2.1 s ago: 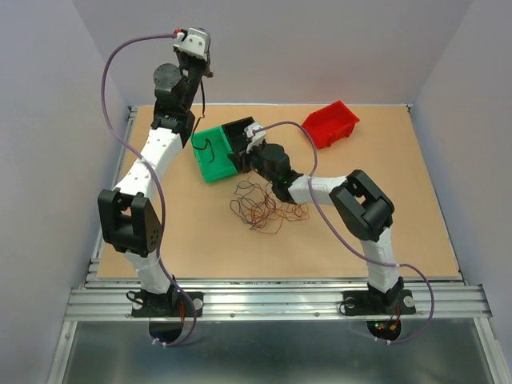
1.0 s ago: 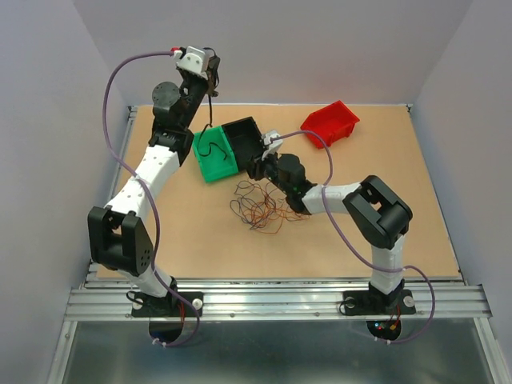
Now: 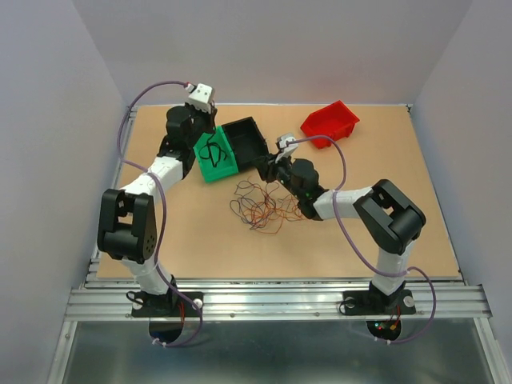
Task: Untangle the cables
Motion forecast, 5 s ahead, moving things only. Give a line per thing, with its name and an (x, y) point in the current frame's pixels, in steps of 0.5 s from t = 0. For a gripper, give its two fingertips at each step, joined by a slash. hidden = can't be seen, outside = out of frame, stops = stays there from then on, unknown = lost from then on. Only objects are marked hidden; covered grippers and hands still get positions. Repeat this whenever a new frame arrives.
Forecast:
thin brown cable: (280, 210) (280, 210) (280, 210) (280, 210) (280, 210) (280, 210) (288, 199) (283, 193) (273, 198) (270, 202) (269, 200)
robot's left gripper: (216, 109)/(216, 109) (212, 137)/(212, 137) (217, 151)/(217, 151) (210, 151)/(220, 156) (228, 141)/(242, 152) (261, 172)/(271, 187) (256, 173)/(267, 188) (250, 159)/(262, 177) (259, 167)/(267, 190) (266, 181)/(269, 204) (269, 186)/(270, 198)
robot's right gripper: (255, 159)/(260, 156) (257, 159)/(263, 156) (257, 159)/(263, 156) (269, 160)/(278, 157) (277, 187)/(293, 183) (299, 188)/(318, 185) (311, 194)/(311, 194) (292, 188)/(292, 188) (279, 202)/(279, 202) (274, 207)/(274, 207) (272, 203)/(272, 203)

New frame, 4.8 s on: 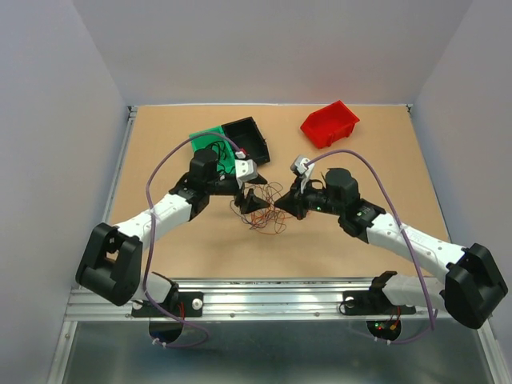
thin brown cable: (270, 202) (269, 197) (268, 193) (268, 193) (268, 194) (257, 157) (241, 95) (227, 58) (203, 62) (184, 78) (187, 87)
thin orange cable: (262, 208) (262, 208) (262, 208) (262, 208) (262, 208) (261, 207) (256, 195) (257, 183) (282, 180) (347, 186) (338, 195)
tangle of orange and dark cables: (263, 208) (265, 208) (266, 207) (266, 207) (266, 207) (266, 206) (264, 204) (265, 202) (280, 204) (321, 215) (328, 223)
robot's left gripper: (267, 182)/(271, 204) (271, 194)/(272, 200) (272, 193)/(271, 214) (275, 198)/(274, 210) (273, 199)/(273, 199) (258, 156)/(258, 156) (244, 91)/(244, 91) (236, 45)/(236, 45) (165, 19)/(165, 19) (177, 68)/(177, 68) (182, 70)/(182, 70)
robot's right gripper: (273, 204)/(273, 204) (270, 198)/(270, 198) (268, 195)/(268, 195) (265, 193)/(265, 193) (263, 194)/(267, 187) (272, 190)/(287, 174) (260, 198)/(273, 184) (251, 188)/(251, 188) (285, 179)/(285, 179) (352, 179)/(352, 179) (338, 189)/(338, 189)

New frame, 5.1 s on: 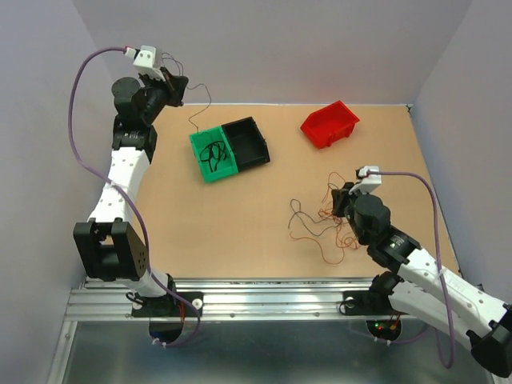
thin brown cable: (189, 89) (205, 118) (211, 144) (212, 147) (213, 148) (212, 147) (211, 147) (202, 144) (200, 145) stops
thin orange cable: (333, 197) (327, 191) (326, 190) (324, 190) (321, 191) (317, 193) (317, 194) (317, 194) (315, 193) stops
robot's left gripper: (187, 77)/(187, 77) (201, 110)/(201, 110) (209, 131)/(209, 131) (205, 142)/(205, 142) (214, 149)/(214, 149) (200, 137)/(214, 142) (200, 139)/(215, 146) (207, 156)/(213, 159) (213, 157)/(213, 157) (202, 138)/(212, 144) (155, 132)/(174, 137)
robot's right gripper: (333, 189)/(333, 189) (326, 184)/(326, 184) (325, 184)/(325, 184) (322, 184)/(322, 184) (319, 185)/(319, 185) (314, 189)/(314, 189) (313, 189)/(313, 189) (313, 188)/(313, 188) (312, 188)/(312, 188) stops

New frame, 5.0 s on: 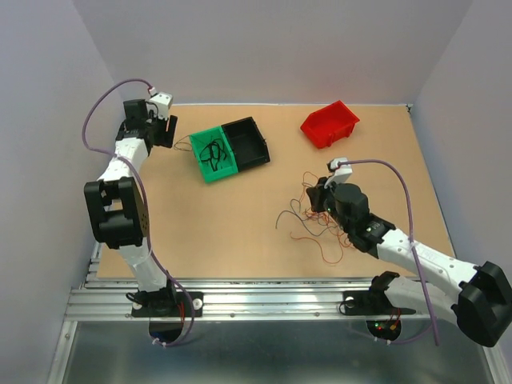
thin brown cable: (198, 148) (198, 148) (197, 147) (196, 143) (196, 139) (205, 141) (210, 149) (213, 152) (213, 153) (212, 154) (210, 155)
robot's left gripper: (154, 133)/(173, 139) (171, 142)/(183, 147) (176, 150)/(178, 151) (176, 147)/(176, 147) (173, 139)/(173, 139) (189, 141)/(189, 141) (199, 150)/(199, 150) (209, 153)/(209, 153) (216, 159)/(216, 159) (211, 165)/(213, 166) (204, 157)/(212, 160)

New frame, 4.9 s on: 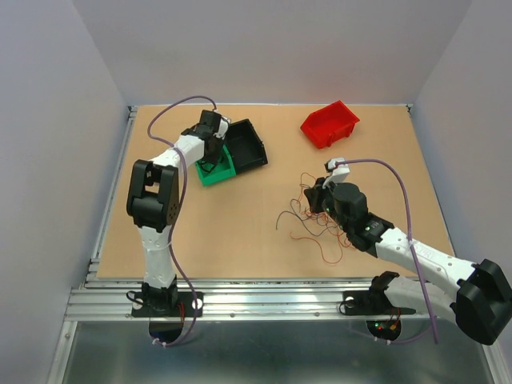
thin orange cable: (310, 193) (308, 193) (292, 199) (277, 214) (276, 219) (275, 219) (276, 218) (268, 190) (248, 77) (247, 87) (274, 120)
tangle of orange and dark cables: (318, 222) (318, 223) (311, 224) (302, 228) (299, 230) (299, 230) (299, 230) (300, 229) (298, 226) (298, 224) (298, 222)
robot's left gripper: (205, 159)/(212, 162) (199, 152)/(212, 157) (221, 148)/(241, 165) (250, 171)/(260, 198) (266, 184)/(271, 205) (263, 182)/(269, 202) (272, 199)/(272, 203) (270, 171)/(270, 171) (247, 52)/(247, 52) (233, 54)/(233, 54) (264, 100)/(264, 100)
robot's right gripper: (305, 189)/(305, 189) (305, 189)/(305, 189) (284, 196)/(284, 196) (272, 217)/(272, 217) (270, 220)/(270, 220) (270, 220)/(270, 220) (269, 221)/(269, 221) (264, 222)/(268, 211) (261, 215)/(265, 207) (265, 205)/(275, 190) (290, 178)/(310, 173)

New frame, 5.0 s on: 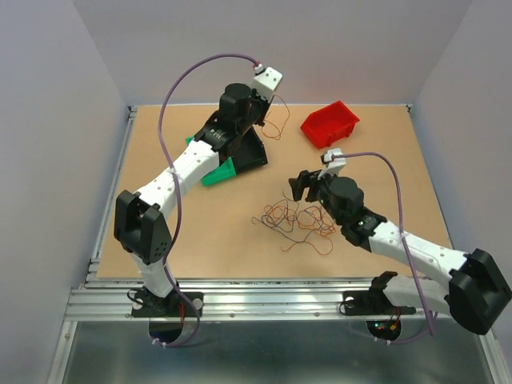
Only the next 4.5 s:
thin orange cable: (274, 120) (251, 121) (243, 136) (242, 143) (242, 147) (242, 147) hidden (242, 147) stops
red bin: (330, 124) (330, 124) (330, 124) (330, 124) (332, 128) (337, 139) (351, 159) (355, 165) stops
robot's left gripper: (264, 100)/(264, 100) (239, 92)/(239, 92) (237, 109)/(237, 109) (231, 130)/(238, 132) (227, 122)/(243, 127) (227, 113)/(244, 119) (248, 127)/(262, 137) (290, 181)/(294, 201) (293, 202)/(294, 218) (293, 206)/(293, 210)
robot's right gripper: (291, 177)/(311, 172) (322, 140)/(342, 147) (324, 134)/(342, 144) (327, 134)/(345, 145) (329, 131)/(342, 140) (350, 148)/(352, 150) (365, 173)/(372, 178) (353, 165)/(371, 174) (345, 176)/(364, 183) (347, 176)/(365, 182)

